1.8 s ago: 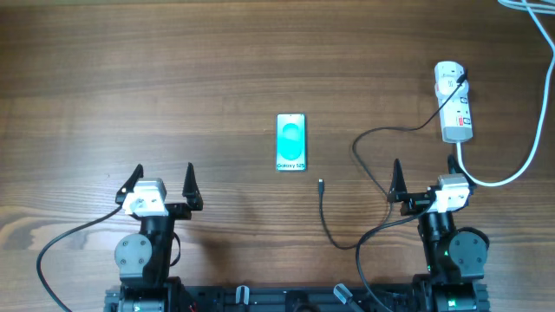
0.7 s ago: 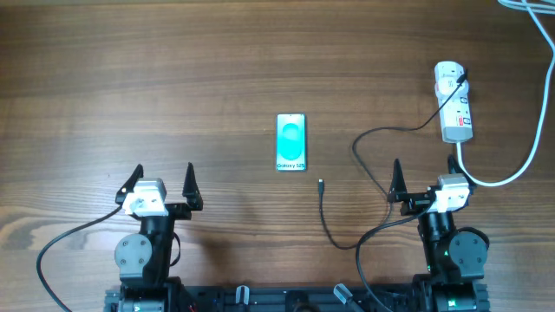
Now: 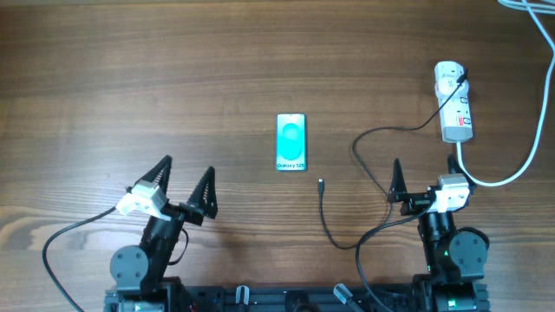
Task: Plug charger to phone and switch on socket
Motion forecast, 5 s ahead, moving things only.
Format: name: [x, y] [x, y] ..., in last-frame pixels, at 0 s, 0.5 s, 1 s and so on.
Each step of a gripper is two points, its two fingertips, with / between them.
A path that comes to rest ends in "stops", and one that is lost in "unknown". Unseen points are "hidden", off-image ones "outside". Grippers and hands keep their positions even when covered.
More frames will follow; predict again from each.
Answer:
blue Galaxy S25 phone: [290, 142] [290, 142] [290, 142] [290, 142] [290, 142] [290, 142] [290, 142] [290, 143] [290, 148] [301, 150] [310, 126]
robot's left gripper: [168, 157]/[208, 166] [168, 149]/[206, 153] [223, 144]/[269, 134] [260, 112]/[303, 106] [268, 128]/[308, 127] [269, 137]/[308, 136] [270, 138]/[308, 138] [274, 139]/[307, 139] [278, 142]/[305, 142] [281, 150]/[310, 145] [307, 116]/[320, 90]

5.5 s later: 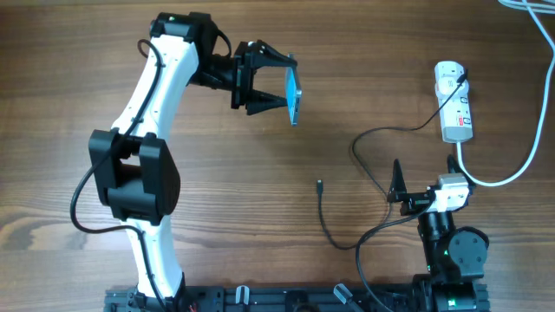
robot's left gripper: [290, 100]/[295, 65] [290, 100]/[295, 65] [290, 99]/[294, 66] [290, 99]/[294, 66] [290, 99]/[294, 66] [290, 99]/[294, 66] [290, 98]/[295, 65] [290, 99]/[295, 65] [290, 99]/[295, 65] [290, 105]/[295, 55] [290, 103]/[295, 54]
robot's right gripper: [397, 160]/[447, 156] [367, 179]/[399, 156] [357, 166]/[386, 145] [358, 140]/[390, 145] [327, 124]/[366, 129] [294, 133]/[338, 129] [272, 88]/[319, 88] [286, 84]/[306, 85] [295, 87]/[296, 87] [292, 90]/[293, 90] [292, 90]/[293, 91]

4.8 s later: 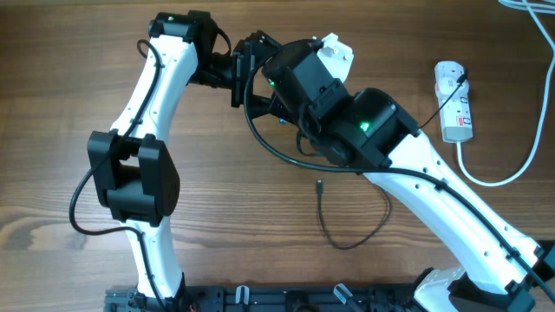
blue Galaxy S25 phone: [289, 88] [286, 87] [286, 84] [286, 84] [276, 87] [250, 94] [237, 98] [236, 98] [237, 98] [238, 97] [243, 94]
robot's left gripper: [290, 104]/[295, 55] [291, 99]/[295, 58] [292, 88]/[294, 68] [292, 87]/[293, 73] [292, 80]/[292, 79] [258, 91]/[258, 91] [236, 98]/[236, 97] [235, 98]/[236, 97] [235, 98]/[236, 97] [235, 98]/[235, 98] [243, 95]/[243, 95]
robot's right gripper: [292, 90]/[293, 90] [294, 88]/[294, 89] [295, 81]/[295, 82] [296, 81]/[296, 82] [301, 64]/[310, 109] [317, 130]/[369, 137] [319, 190]/[337, 191] [311, 198]/[325, 198] [315, 197]/[324, 197] [317, 196]/[325, 197] [321, 196]/[321, 196]

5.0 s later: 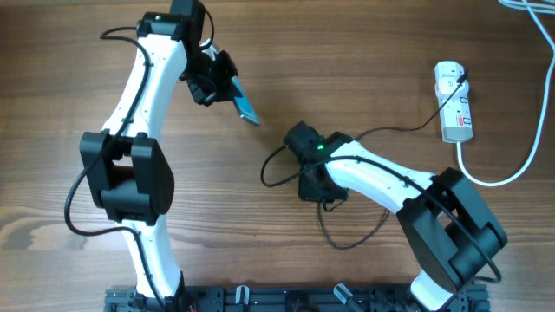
blue Galaxy S25 phone: [239, 97] [272, 78] [289, 77] [305, 75] stops
black charger cable: [372, 177] [372, 174] [368, 165] [364, 157] [362, 155] stops
robot's left gripper: [239, 97]/[240, 97] [294, 78]/[295, 78] [325, 89]/[325, 89] [309, 75]/[309, 75] stops
robot's right gripper: [321, 196]/[321, 196] [314, 175]/[315, 175] [309, 157]/[310, 157] [304, 142]/[304, 142] [301, 142]/[301, 142] [300, 134]/[301, 134] stops

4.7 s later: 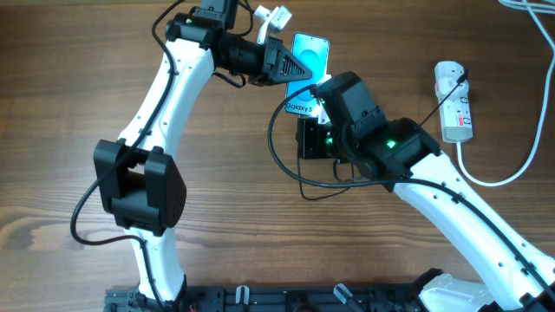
blue Galaxy S25 phone: [308, 74] [309, 74] [306, 72] [293, 80] [286, 107] [288, 121] [287, 126] stops
robot's left gripper: [309, 75]/[309, 75] [310, 75]/[310, 75] [309, 74]/[309, 74] [305, 78]/[305, 78] [287, 114]/[288, 114] [291, 126]/[292, 126] [285, 127]/[291, 126] [270, 128]/[299, 121] [237, 131]/[272, 120] [191, 97]/[235, 82] [189, 112]/[233, 96]
robot's right gripper: [300, 135]/[301, 135] [300, 134]/[300, 134] [298, 131]/[299, 131] [294, 129]/[318, 129] [300, 156]/[344, 158] [300, 153]/[344, 161] [300, 154]/[344, 162] [304, 161]/[348, 169] [308, 165]/[353, 173] [316, 160]/[362, 168] [402, 115]/[443, 139]

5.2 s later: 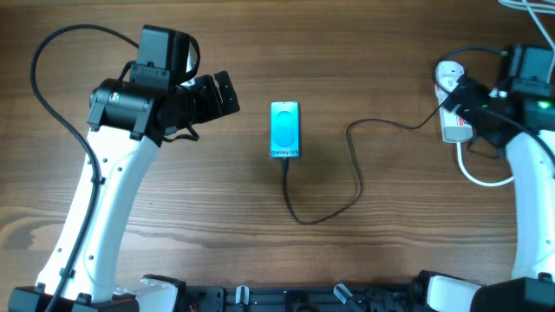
robot's right gripper: [458, 102]/[499, 131] [528, 102]/outside [513, 100]/[546, 130] [497, 97]/[528, 124] [469, 95]/[498, 118] [468, 97]/[498, 120] [466, 96]/[499, 117] [466, 97]/[498, 119] [464, 100]/[495, 124] [478, 105]/[512, 132] [447, 118]/[491, 142]

